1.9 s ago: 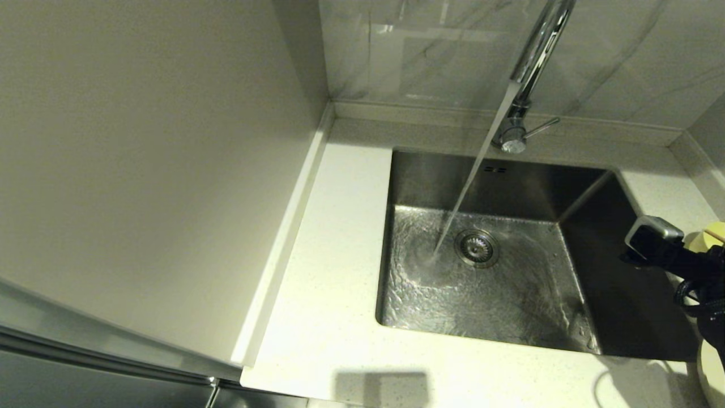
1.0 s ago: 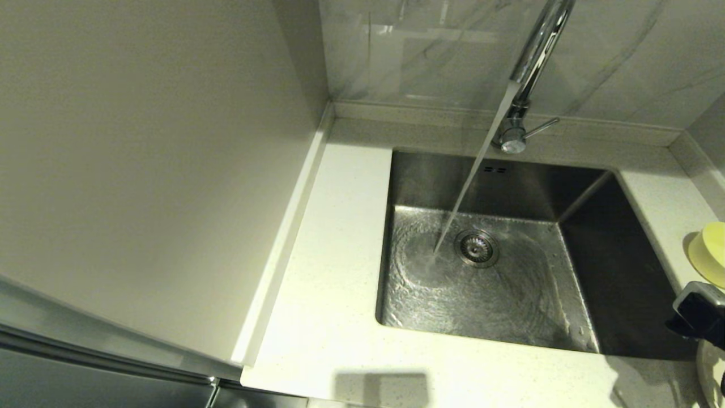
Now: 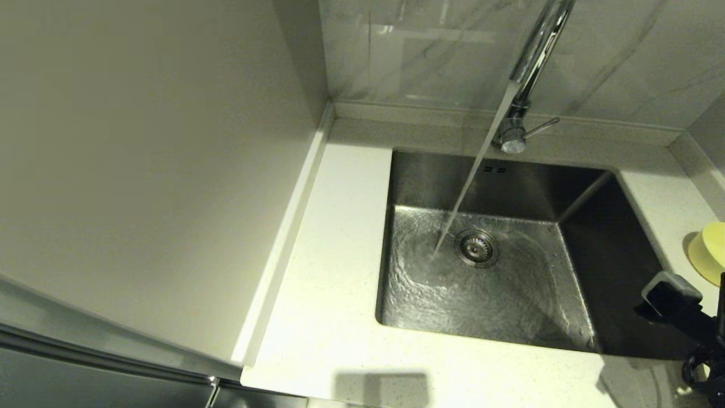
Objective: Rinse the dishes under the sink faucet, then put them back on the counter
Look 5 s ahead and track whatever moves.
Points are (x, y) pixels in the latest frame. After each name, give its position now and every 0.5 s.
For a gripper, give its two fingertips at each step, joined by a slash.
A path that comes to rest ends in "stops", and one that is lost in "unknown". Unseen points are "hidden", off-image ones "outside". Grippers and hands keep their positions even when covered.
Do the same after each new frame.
robot's right gripper: outside outside (724, 288)/outside (720, 286)/(723, 284) outside (713, 301)/outside (703, 298)/outside (663, 276)/(724, 241) (656, 204)/outside (698, 206)/outside (689, 224)/outside

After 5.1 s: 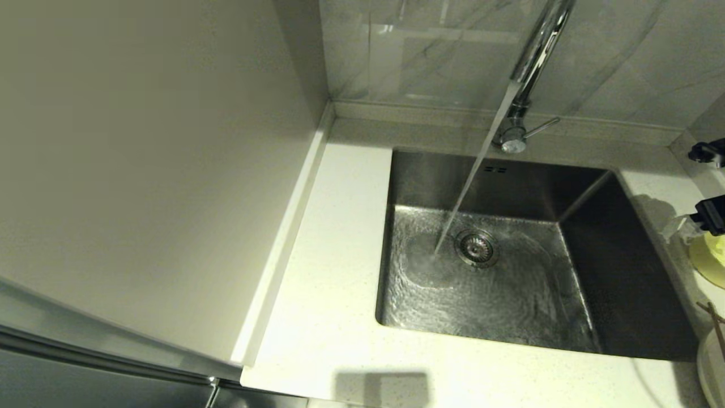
yellow bowl: (721, 255) (721, 255) (721, 255) (722, 256) (723, 248) (696, 238) (650, 229) (603, 220) (537, 222) (458, 212) (427, 200)
robot's right gripper: (689, 224)/outside (688, 236)/outside (687, 247)/outside (702, 249)/outside (713, 247)/(714, 247) (688, 224)/(689, 224) (649, 202)/(651, 202) (596, 234)/(597, 232) (537, 248)/(538, 247) (445, 235)/(446, 233) (406, 215)/(407, 213)

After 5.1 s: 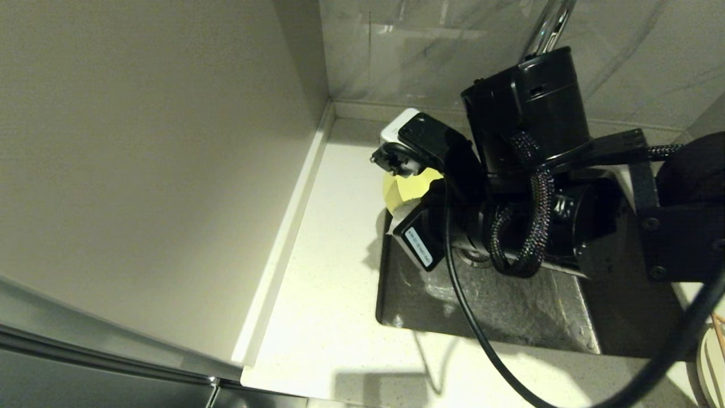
yellow bowl: (419, 197) (428, 180) (442, 168) (445, 170) (446, 173) (442, 192) (437, 210) (436, 219) (445, 192) (466, 171) (543, 177)
robot's right gripper: (401, 197)/(402, 195) (412, 177)/(414, 176) (426, 166)/(427, 165) (443, 158)/(444, 158) (432, 169)/(433, 169) (434, 183)/(435, 182) (439, 176)/(441, 176) (418, 185)/(419, 185) (425, 143)/(425, 145) (470, 107)/(471, 108) (554, 141)/(554, 143)

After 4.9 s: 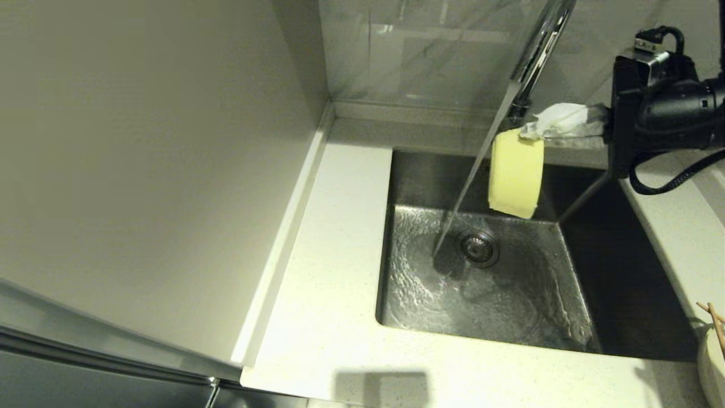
yellow bowl: (515, 173) (619, 186) (694, 173) (703, 188) (693, 204) stops
robot's right gripper: (524, 119)/(525, 121) (609, 174)/(610, 174) (661, 171)/(662, 171) (675, 187)/(676, 186) (671, 194)/(690, 189) (645, 165)/(691, 156) (634, 149)/(636, 148) (591, 132)/(592, 132) (541, 134)/(542, 134) (527, 113)/(528, 113) (526, 108)/(527, 108)

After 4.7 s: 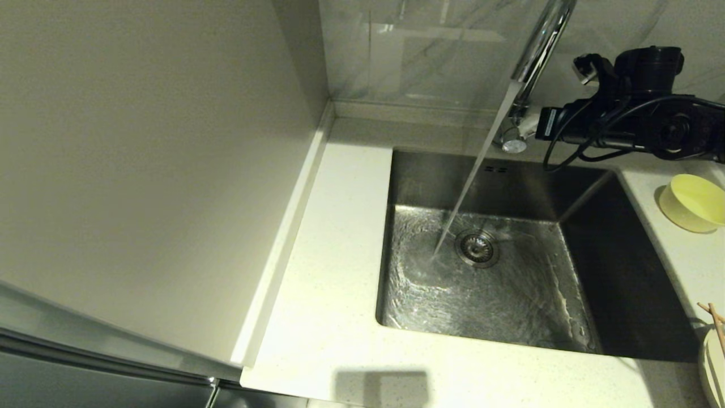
robot's right gripper: (526, 111)/(527, 111) (529, 117)/(530, 118) (541, 121)/(541, 121) (541, 118)/(541, 118) (543, 110)/(544, 110) (548, 100)/(549, 100) (580, 123)/(581, 123) (566, 135)/(567, 134) (543, 125)/(544, 125) (532, 123)/(533, 122) (539, 122)/(540, 122)

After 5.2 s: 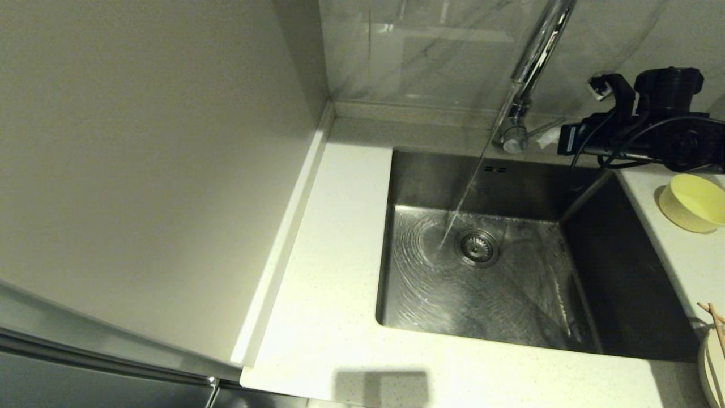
robot's right gripper: (545, 122)/(546, 122) (548, 122)/(548, 122) (547, 118)/(548, 118) (547, 118)/(548, 118) (549, 122)/(550, 122) (549, 118)/(550, 118) (546, 115)/(547, 115) (545, 111)/(546, 111) (549, 106)/(550, 105) (603, 154)/(604, 154) (714, 254)/(715, 254)

